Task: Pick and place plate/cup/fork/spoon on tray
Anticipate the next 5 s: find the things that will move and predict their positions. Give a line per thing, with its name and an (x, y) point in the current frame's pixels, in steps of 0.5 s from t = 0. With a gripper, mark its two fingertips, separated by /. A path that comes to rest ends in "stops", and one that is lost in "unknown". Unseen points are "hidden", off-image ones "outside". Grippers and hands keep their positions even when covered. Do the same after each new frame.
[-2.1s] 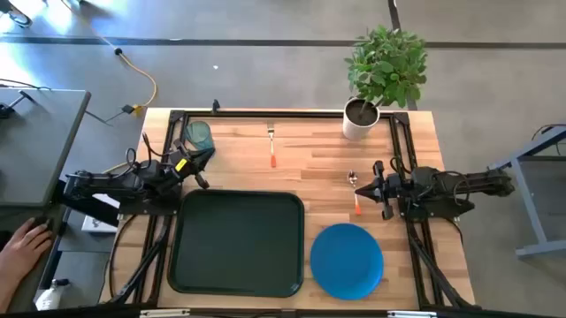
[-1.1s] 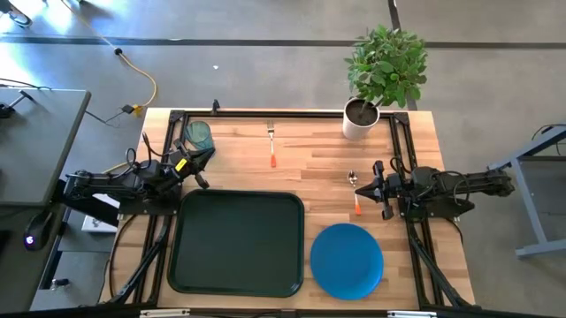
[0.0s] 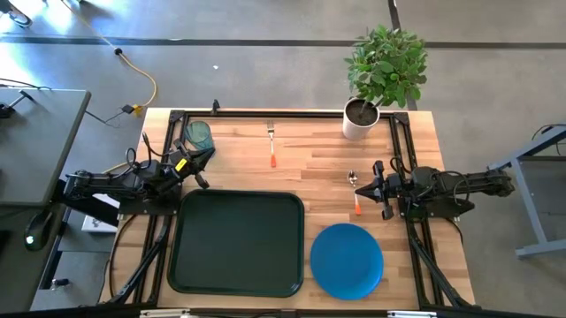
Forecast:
robot's left gripper: (215, 149)/(215, 149) (215, 149)/(215, 149) (215, 149)/(215, 149) (215, 149)/(215, 149) (212, 146)/(212, 146) (216, 152)/(216, 152) (221, 158)/(222, 160) (228, 155)/(230, 161) (234, 159)/(236, 164) (241, 170)/(242, 175) (244, 174)/(246, 179)
robot's right gripper: (355, 192)/(355, 192) (355, 192)/(355, 192) (355, 192)/(355, 192) (355, 187)/(355, 187) (355, 189)/(355, 189) (356, 176)/(356, 176) (354, 170)/(354, 170) (347, 166)/(347, 166) (339, 150)/(339, 150) (335, 166)/(335, 166) (338, 170)/(338, 170)

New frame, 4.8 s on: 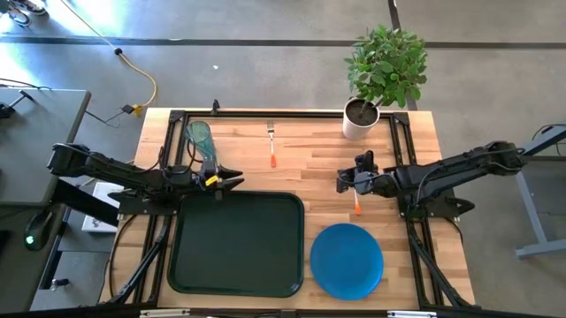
blue plate: (347, 261) (347, 261) (347, 261) (347, 261) (347, 261) (347, 261) (342, 261) (339, 262) (326, 238) (305, 225) (283, 222)
robot's left gripper: (244, 174)/(245, 180) (248, 170)/(250, 176) (274, 172)/(275, 178) (269, 170)/(270, 177) (260, 157)/(262, 163) stops
robot's right gripper: (338, 171)/(338, 171) (338, 172)/(338, 172) (333, 176)/(334, 175) (355, 200)/(361, 196) (363, 226)/(368, 221) (359, 235)/(364, 230) (361, 235)/(361, 235) (360, 239)/(361, 239) (349, 212)/(349, 212) (328, 203)/(328, 203) (309, 198)/(309, 198)

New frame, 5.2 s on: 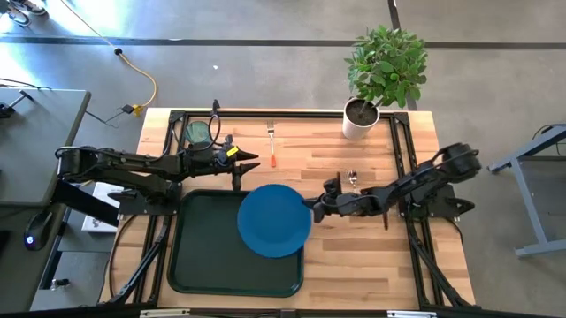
blue plate: (274, 221) (267, 227) (259, 233) (253, 238) (251, 240) stops
robot's left gripper: (259, 157)/(261, 163) (259, 157)/(260, 164) (258, 159)/(259, 165) (245, 154)/(247, 160) (240, 150)/(242, 156) (238, 149)/(241, 155) (237, 152)/(240, 157) (233, 156)/(235, 162) (235, 158)/(238, 164) (233, 170)/(236, 176) (219, 182)/(222, 186)
robot's right gripper: (301, 202)/(301, 202) (282, 212)/(282, 212) (274, 207)/(274, 207) (268, 211)/(268, 211) (263, 212)/(265, 207) (268, 201)/(272, 193) (326, 172)/(334, 167) (337, 176)/(345, 171) (287, 157)/(292, 150) (272, 153)/(276, 143) (241, 138)/(243, 127)

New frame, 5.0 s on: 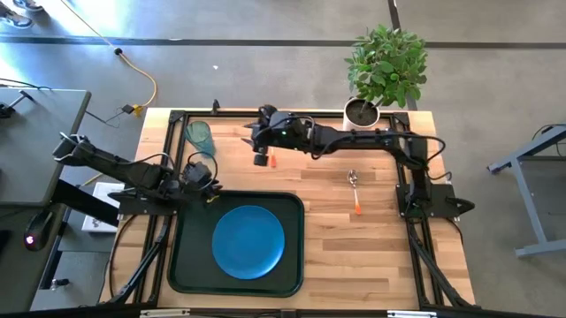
translucent teal cup: (201, 140) (201, 140) (201, 140) (201, 140) (201, 140) (201, 140) (201, 140) (201, 140) (203, 140) (207, 142) (221, 142)
robot's left gripper: (219, 182)/(222, 186) (216, 190)/(218, 193) (214, 185)/(217, 189) (206, 160)/(210, 164) (200, 144)/(206, 150) (199, 146)/(207, 153) (196, 132)/(205, 138) (185, 119)/(195, 124) (182, 117)/(190, 121) (192, 129)/(196, 131) (208, 131)/(209, 131)
robot's right gripper: (241, 138)/(243, 127) (218, 132)/(220, 121) (216, 129)/(219, 119) (218, 120)/(222, 113) (224, 142)/(226, 135) (233, 140)/(233, 131) (249, 157)/(250, 149) (264, 161)/(266, 154) (274, 176)/(276, 168) (277, 180)/(279, 172) (278, 181)/(279, 173)

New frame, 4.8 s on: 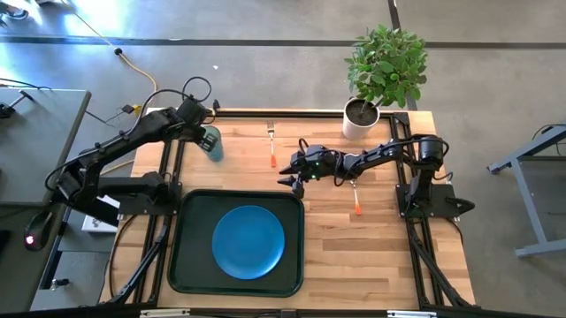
translucent teal cup: (210, 143) (236, 140) (270, 152) (297, 164) (314, 176) (322, 186) (325, 186) (327, 191) (328, 215) (329, 225) (333, 226)
robot's left gripper: (201, 133)/(202, 134) (229, 131)/(229, 131) (269, 140)/(269, 140) (294, 155)/(294, 155) (315, 162)/(315, 163) (319, 171)/(319, 172) (321, 173)/(321, 175) (329, 172)/(329, 174) (315, 135)/(317, 145) (279, 137)/(281, 145) (262, 149)/(264, 157)
robot's right gripper: (278, 181)/(279, 173) (285, 173)/(288, 164) (324, 166)/(327, 157) (327, 176)/(329, 165) (353, 170)/(360, 164) (352, 172)/(359, 165) (351, 175)/(358, 168) (349, 175)/(355, 168) (349, 165)/(356, 159) (331, 204)/(336, 194) (339, 238)/(343, 226)

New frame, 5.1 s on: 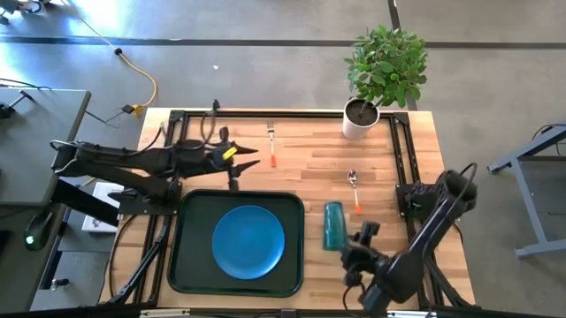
translucent teal cup: (334, 226) (342, 226) (348, 226) (344, 217) (338, 208) (330, 188) (316, 183) (299, 202) (292, 209) stops
robot's left gripper: (258, 151)/(260, 160) (255, 158)/(257, 166) (254, 154)/(256, 163) (240, 148)/(243, 156) (224, 141)/(228, 148) (220, 139)/(224, 147) (208, 134)/(213, 141) stops
robot's right gripper: (338, 244)/(342, 233) (353, 251)/(357, 241) (354, 247)/(358, 238) (348, 231)/(352, 224) (349, 214)/(349, 214) (355, 182)/(355, 182) (329, 171)/(329, 171) (309, 192)/(309, 192) (299, 200)/(299, 200) (295, 199)/(297, 194) (294, 181)/(297, 175)

